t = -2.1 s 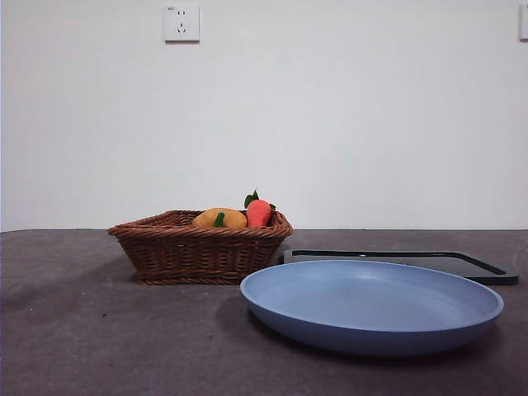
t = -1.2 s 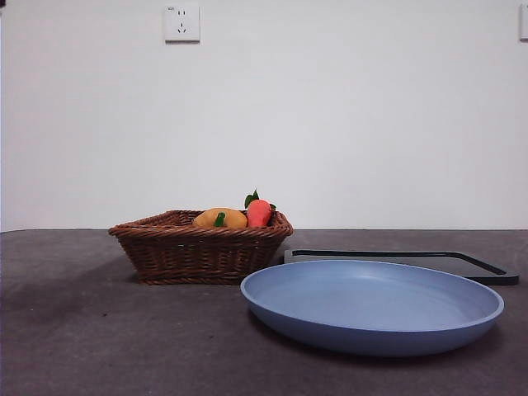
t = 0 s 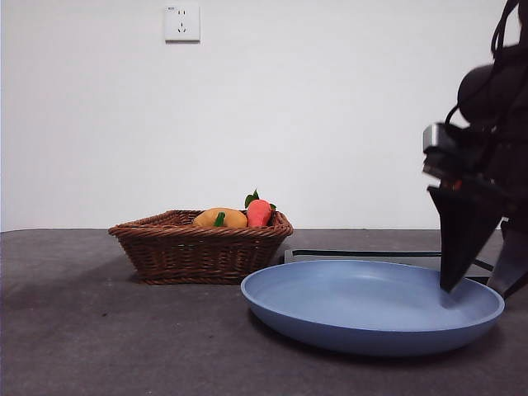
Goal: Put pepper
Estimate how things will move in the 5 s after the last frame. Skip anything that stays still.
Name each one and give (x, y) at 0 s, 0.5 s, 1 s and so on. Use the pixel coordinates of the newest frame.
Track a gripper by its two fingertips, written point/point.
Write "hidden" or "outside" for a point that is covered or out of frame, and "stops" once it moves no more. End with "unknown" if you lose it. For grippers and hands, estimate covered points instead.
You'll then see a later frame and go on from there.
blue plate: (372, 308) (382, 296) (426, 181) (448, 110) (450, 102) (450, 102) (448, 101) (408, 181) (389, 198) (391, 208) (398, 214)
long green pepper: (196, 245) (196, 245) (196, 245) (196, 245) hidden (196, 245) (199, 237) (255, 78) (345, 158) (382, 191) (409, 193)
left gripper: outside outside (153, 134)/(196, 122) (174, 212)/(213, 207) (173, 255)/(211, 253) (174, 262)/(198, 261) (177, 253)/(196, 251) (235, 84)/(264, 81) (322, 163)/(355, 164) (348, 191)/(382, 194) (358, 182)/(389, 164)
right gripper: (446, 291)/(493, 302) (459, 270)/(477, 276) outside outside outside outside outside (493, 172)/(502, 179) (473, 194)/(483, 200) (477, 203)/(487, 209) (493, 204)/(502, 211)

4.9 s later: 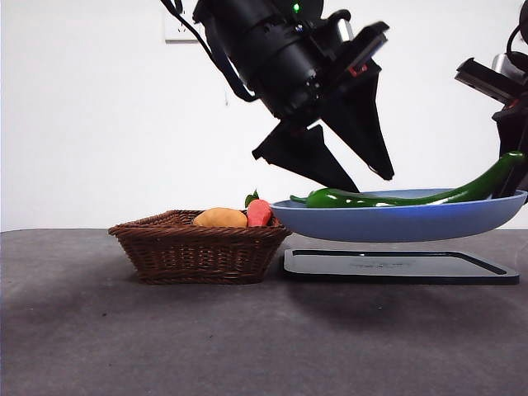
blue plate: (398, 215) (398, 212) (400, 216) (392, 243) (389, 252) stops
long green pepper: (409, 194) (405, 193) (397, 205) (388, 235) (384, 246) stops
left gripper: (361, 195)/(390, 179) (353, 148)/(387, 124) outside outside outside outside outside outside outside outside outside
right gripper: (493, 205)/(501, 211) (491, 201)/(498, 210) (474, 208)/(479, 221) (455, 241)/(471, 251) (473, 127)/(496, 138) outside outside outside outside outside outside

